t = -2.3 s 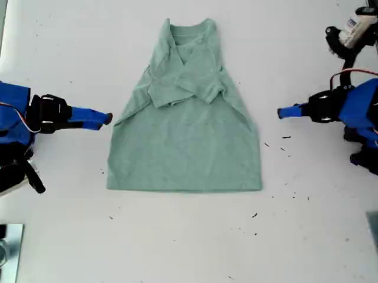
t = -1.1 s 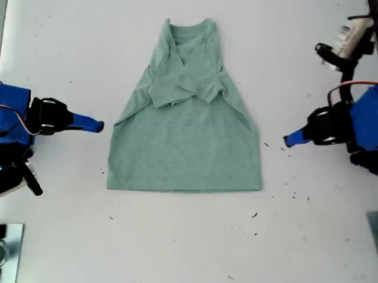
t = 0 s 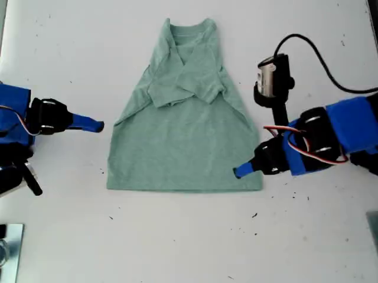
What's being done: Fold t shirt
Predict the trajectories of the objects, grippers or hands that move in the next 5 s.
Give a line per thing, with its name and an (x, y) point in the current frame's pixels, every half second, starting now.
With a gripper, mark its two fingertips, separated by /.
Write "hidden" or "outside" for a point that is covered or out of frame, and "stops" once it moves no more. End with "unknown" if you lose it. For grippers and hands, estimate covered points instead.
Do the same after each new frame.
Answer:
green t-shirt: (185, 122) (185, 122) (187, 123) (195, 128) (189, 126) stops
robot's left gripper: (103, 131)/(103, 131) (103, 132)/(103, 132) (103, 132)/(103, 132) (103, 132)/(103, 132) (103, 132)/(103, 132) (103, 132)/(103, 132) (103, 132)/(103, 132) (96, 143)/(96, 143) (118, 166)/(133, 169) (119, 169)/(138, 172) (125, 168)/(126, 168)
robot's right gripper: (268, 161)/(243, 168) (266, 167)/(265, 168) (264, 168)/(264, 168) (257, 164)/(256, 164) (213, 176)/(211, 177) (234, 167)/(221, 177) (288, 133)/(286, 134) (291, 123)/(289, 124) stops

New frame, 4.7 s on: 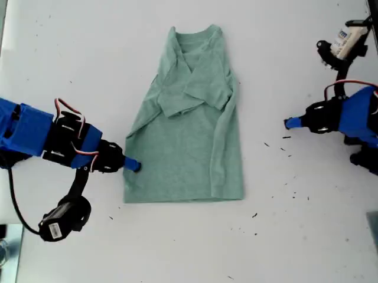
green t-shirt: (188, 126) (188, 126) (188, 125) (195, 125) (196, 125) (196, 125) (196, 125) (196, 125) (196, 125) (196, 125) (197, 135)
robot's left gripper: (118, 168)/(137, 171) (127, 167)/(127, 167) (162, 159)/(162, 159) (194, 169)/(207, 174) (160, 149)/(163, 149) (105, 145)/(105, 145) (112, 146)/(112, 146) (144, 186)/(161, 191) (161, 194)/(178, 201) (172, 199)/(180, 202) (178, 210)/(178, 211)
robot's right gripper: (290, 123)/(288, 123) (290, 123)/(289, 124) (290, 124)/(289, 124) (290, 124)/(289, 124) (291, 124)/(289, 124) (291, 124)/(289, 124) (290, 131)/(288, 132) (252, 165)/(226, 177) (242, 174)/(217, 186) (238, 184)/(227, 189) (237, 194)/(235, 195)

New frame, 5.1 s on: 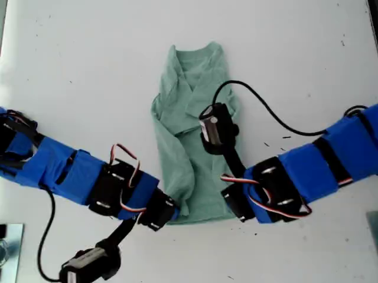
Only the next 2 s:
green t-shirt: (197, 137) (196, 135) (196, 123) (196, 108) (196, 105)
robot's left gripper: (176, 216)/(176, 216) (177, 218)/(177, 218) (188, 115)/(191, 115) (147, 61)/(165, 56) (114, 109)/(122, 106)
robot's right gripper: (236, 199)/(234, 200) (228, 185)/(227, 186) (219, 86)/(213, 88) (261, 36)/(239, 35) (296, 92)/(281, 90)

